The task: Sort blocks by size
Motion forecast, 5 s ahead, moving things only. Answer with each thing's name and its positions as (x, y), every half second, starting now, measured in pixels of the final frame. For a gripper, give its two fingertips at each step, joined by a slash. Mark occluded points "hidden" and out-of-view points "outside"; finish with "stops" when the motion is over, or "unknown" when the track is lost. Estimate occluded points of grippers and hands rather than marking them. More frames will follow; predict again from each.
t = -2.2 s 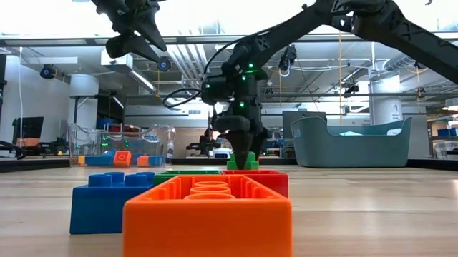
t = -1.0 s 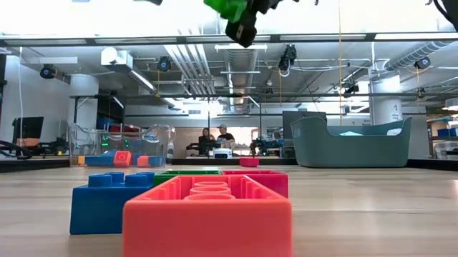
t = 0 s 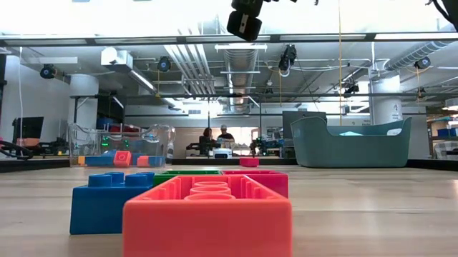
light green block: hidden hidden hidden hidden (147, 46) (132, 69) (108, 107) (96, 142) (93, 149) stops
left gripper: outside outside outside outside (148, 42)/(142, 45) (134, 65)/(130, 68) (110, 104)/(111, 107) (120, 119)/(106, 115) (136, 91)/(122, 97) (154, 53)/(144, 74) (172, 15)/(166, 50)
right gripper: outside outside outside outside (227, 34)/(229, 9) (226, 38)/(226, 12) (224, 46)/(221, 18) (220, 61)/(214, 37) (227, 90)/(227, 73) (237, 123)/(245, 113) (248, 155)/(263, 153)

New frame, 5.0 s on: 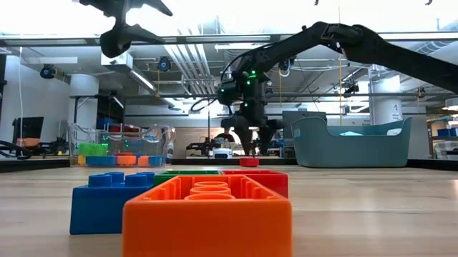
red block: (249, 162) (240, 101) (231, 40) hidden hidden hidden hidden hidden hidden (155, 49) (127, 108)
left gripper: (172, 15)/(166, 50) outside outside outside outside outside outside outside outside (157, 46)/(152, 49) (129, 106)/(128, 109)
right gripper: (248, 155)/(263, 153) (240, 98)/(251, 94) (232, 40)/(238, 35) outside outside outside outside outside (200, 5)/(215, 0) (217, 38)/(213, 14) (212, 49)/(211, 23)

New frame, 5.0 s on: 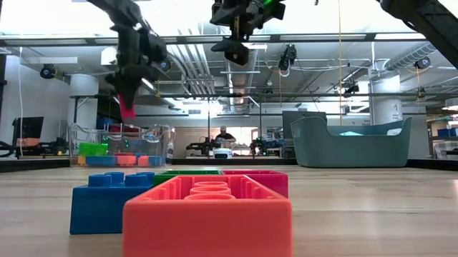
light green block: (93, 149) (93, 149) (93, 149) (93, 149) (92, 149) (93, 149) (103, 139) (181, 76) hidden hidden hidden
red block: (127, 108) (122, 146) (129, 154) (133, 159) stops
left gripper: (129, 106)/(128, 109) (125, 119)/(114, 121) (120, 125)/(110, 128) (112, 132)/(104, 137) (105, 144)/(99, 148) (103, 147)/(98, 152) (110, 134)/(106, 137) (182, 69)/(177, 74) outside outside outside
right gripper: (212, 49)/(211, 23) (213, 54)/(213, 28) (217, 69)/(215, 43) (218, 79)/(216, 52) (216, 80)/(214, 51) (215, 80)/(214, 51) (216, 80)/(215, 51) (252, 43)/(249, 23) outside outside outside

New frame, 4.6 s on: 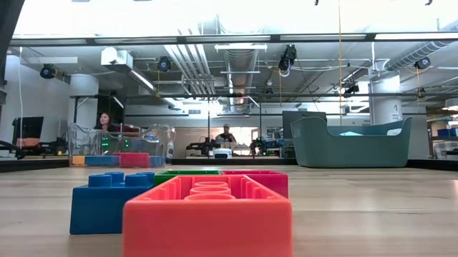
right gripper: outside outside outside outside outside outside outside (322, 97)/(322, 91) (316, 62)/(299, 47) (310, 36)/(296, 13) outside

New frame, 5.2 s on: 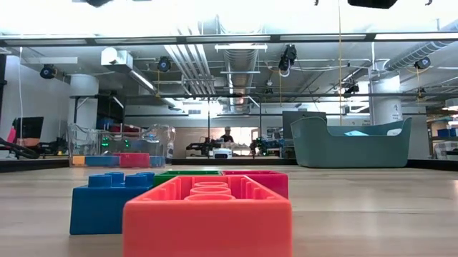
small blue block: (114, 203) (114, 204) (113, 204) (113, 204) (99, 156) (85, 107) (108, 100) (135, 106) (139, 126) (144, 147) (145, 155)
left gripper: outside outside outside (118, 202)/(61, 228) (112, 152)/(65, 174) (105, 103)/(69, 119) (120, 97)/(101, 106) (138, 98)/(132, 102) (146, 80)/(135, 88) (153, 63)/(138, 75) (151, 21)/(140, 46)
right gripper: outside outside outside outside outside (306, 24)/(303, 18) (294, 42)/(290, 37) (281, 55)/(277, 51) (280, 33)/(279, 30) (278, 10)/(280, 9) (271, 2)/(277, 0)

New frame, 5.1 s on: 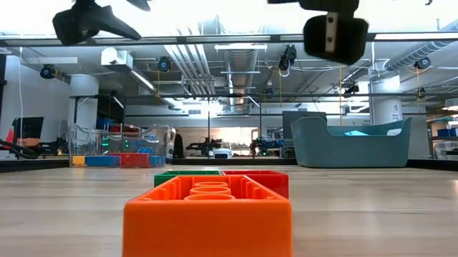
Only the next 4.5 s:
dark green block: (188, 188) (158, 193) (147, 194) stops
red block: (255, 188) (232, 180) (221, 176) (218, 177) (216, 177) (213, 178) (209, 178) (210, 178) (212, 178) (207, 121)
left gripper: (150, 10)/(140, 38) (154, 18)/(142, 44) (155, 22)/(143, 47) (155, 22)/(144, 47) (155, 22)/(144, 47) (154, 22)/(144, 47) (154, 22)/(144, 47) (154, 22)/(144, 47) (154, 22)/(144, 47) (150, 14)/(143, 42)
right gripper: (268, 2)/(276, 0) (270, 143)/(276, 134) (260, 191)/(263, 173) (242, 176)/(241, 149) (224, 160)/(219, 126) (212, 160)/(214, 135) (204, 168)/(220, 167) (211, 186)/(221, 175) (205, 184)/(217, 175) (197, 117)/(218, 120)

